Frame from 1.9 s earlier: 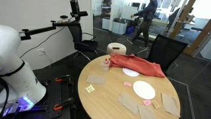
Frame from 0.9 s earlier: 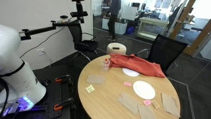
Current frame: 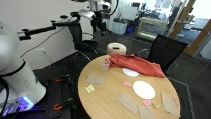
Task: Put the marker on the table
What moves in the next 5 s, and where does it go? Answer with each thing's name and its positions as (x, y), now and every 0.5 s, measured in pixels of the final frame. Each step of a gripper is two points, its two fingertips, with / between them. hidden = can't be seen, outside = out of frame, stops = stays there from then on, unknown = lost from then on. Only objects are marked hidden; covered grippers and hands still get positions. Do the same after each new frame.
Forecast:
gripper: (103, 36)/(96, 32) (104, 40)/(96, 37) (104, 40)/(96, 37) (103, 46)/(95, 42) (105, 51)/(96, 48) (105, 55)/(97, 52) (105, 57)/(100, 55) (106, 59)/(102, 57) (107, 61)/(104, 59) stops

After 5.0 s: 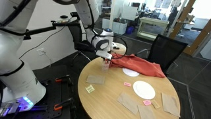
red and white marker: (106, 64) (106, 64) (106, 64) (106, 64) (106, 59) (107, 55) (107, 52) (109, 60) (111, 68) (112, 75) (112, 80)
gripper: (108, 62)/(104, 61) (108, 62)/(105, 61) (108, 62)/(106, 61) (108, 61)/(107, 60) (108, 59)/(107, 58) (108, 53)/(107, 53) (109, 47)/(108, 46) (116, 50)/(114, 49) (116, 62)/(114, 61) (114, 72)/(113, 71) (113, 79)/(112, 78)

